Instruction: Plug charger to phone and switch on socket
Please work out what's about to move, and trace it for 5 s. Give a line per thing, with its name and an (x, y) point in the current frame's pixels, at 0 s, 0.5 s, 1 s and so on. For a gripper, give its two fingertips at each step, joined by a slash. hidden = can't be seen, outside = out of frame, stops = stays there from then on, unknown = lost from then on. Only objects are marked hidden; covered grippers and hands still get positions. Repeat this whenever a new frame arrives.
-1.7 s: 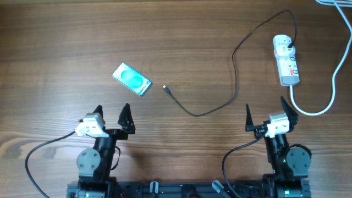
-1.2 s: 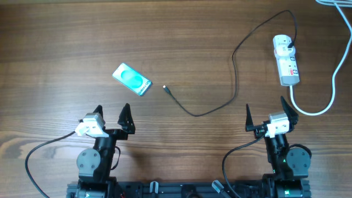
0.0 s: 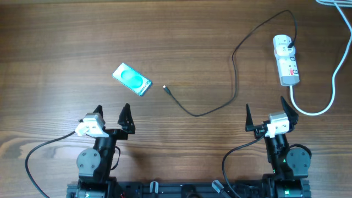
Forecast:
smartphone with blue screen: (132, 79) (132, 79) (132, 79) (132, 79) (132, 79) (132, 79) (132, 79) (136, 78) (137, 77) (140, 75) (142, 75)
robot's left gripper: (102, 106)/(127, 104) (102, 106)/(127, 104) (102, 106)/(127, 104) (93, 98)/(120, 99) (90, 30)/(115, 22) (127, 71)/(147, 57) (124, 84)/(141, 67) (125, 81)/(140, 68) (131, 80)/(148, 68) (134, 79)/(147, 70) (133, 79)/(151, 67)
robot's right gripper: (248, 104)/(280, 97) (248, 104)/(280, 97) (248, 104)/(280, 97) (248, 104)/(280, 97) (248, 104)/(279, 97) (248, 104)/(279, 97) (248, 104)/(279, 97) (248, 104)/(279, 97) (248, 105)/(279, 97) (223, 122)/(242, 107) (222, 121)/(236, 114)

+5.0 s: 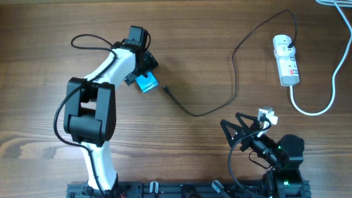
smartphone with blue screen: (142, 75) (138, 76) (138, 76) (138, 76) (138, 77) (144, 86) (151, 101) (161, 107) (164, 99) (168, 91) (170, 83)
robot's left gripper: (133, 79)/(151, 67) (131, 84)/(151, 73) (127, 79)/(147, 67) (127, 78)/(145, 68) (130, 76)/(143, 69) (137, 84)/(151, 79) (144, 98)/(158, 93) (155, 103)/(169, 100) (161, 106)/(175, 103) (158, 106)/(177, 102) (144, 66)/(161, 61)
robot's right gripper: (222, 121)/(236, 114) (219, 124)/(231, 128) (218, 116)/(236, 121) (217, 116)/(235, 121) (217, 116)/(235, 120) (176, 103)/(191, 94) (159, 111)/(172, 106) (158, 111)/(169, 110) (162, 113)/(167, 114) (165, 113)/(165, 113) (169, 91)/(169, 91)

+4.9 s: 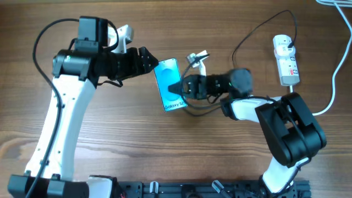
smartphone with blue screen: (171, 84) (169, 79) (167, 74) (166, 71) (162, 74) (154, 75) (142, 70) (130, 64) (122, 60) (120, 59) (117, 57)
robot's left gripper: (140, 67)/(157, 62) (155, 64)/(172, 64) (158, 65)/(176, 63) (170, 59)/(179, 57) (177, 64)/(177, 64) (151, 64)/(152, 64) (155, 59)/(155, 59) (148, 51)/(148, 51) (131, 52)/(131, 52) (139, 55)/(139, 54) (139, 54)/(139, 54)
robot's right gripper: (169, 89)/(169, 89) (169, 89)/(169, 90) (168, 81)/(167, 81) (161, 76)/(160, 76) (163, 85)/(161, 84) (173, 86)/(168, 83) (168, 89)/(174, 97) (170, 115)/(187, 116) (178, 90)/(187, 86) (173, 98)/(178, 94) (185, 110)/(192, 105)

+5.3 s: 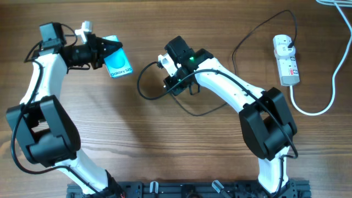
smartphone with blue screen: (116, 57) (116, 57) (116, 57) (115, 58) (116, 58) (116, 58) (118, 58) (133, 57) (153, 55) (155, 52) (158, 49)
black charging cable: (235, 65) (237, 66) (239, 66) (240, 67) (240, 67) (240, 67) (239, 67) (234, 71) (227, 71) (229, 71) (231, 71)
robot's left gripper: (122, 46)/(122, 46) (121, 46)/(121, 46) (121, 47)/(121, 46) (121, 47)/(121, 47) (121, 47)/(121, 47) (121, 48)/(121, 47) (121, 47)/(121, 47) (139, 45)/(139, 44) (162, 43)/(162, 42) (154, 43)/(155, 42) (162, 36)/(163, 36)
robot's right gripper: (169, 89)/(176, 83) (168, 90)/(169, 89) (181, 92)/(181, 91) (183, 96)/(183, 96) (183, 97)/(188, 94) (181, 96)/(182, 95) (184, 101)/(184, 101) (178, 105)/(178, 105) (161, 97)/(161, 97) (175, 104)/(175, 104) (174, 97)/(175, 97)

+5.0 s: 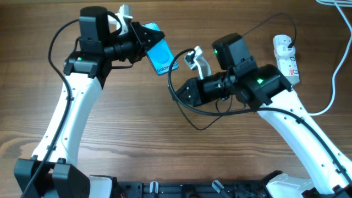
smartphone with blue screen: (158, 49) (158, 50) (158, 50) (157, 50) (157, 50) (157, 50) (157, 50) (157, 52) (156, 53) (157, 58) (164, 64)
robot's left gripper: (162, 36)/(163, 36) (162, 37)/(162, 36) (162, 37)/(162, 36) (161, 38)/(161, 38) (161, 37)/(161, 37) (161, 37)/(161, 37) (161, 37)/(161, 36) (162, 40)/(162, 39) (161, 41)/(162, 40) (162, 46)/(162, 45) (171, 52)/(171, 51)
robot's right gripper: (174, 97)/(175, 97) (172, 89)/(173, 89) (173, 87)/(173, 87) (173, 87)/(173, 87) (172, 86)/(172, 86) (172, 86)/(172, 86) (170, 86)/(170, 86) (170, 88)/(170, 88) (170, 87)/(170, 87) (165, 81)/(169, 80) (174, 89)/(192, 85)

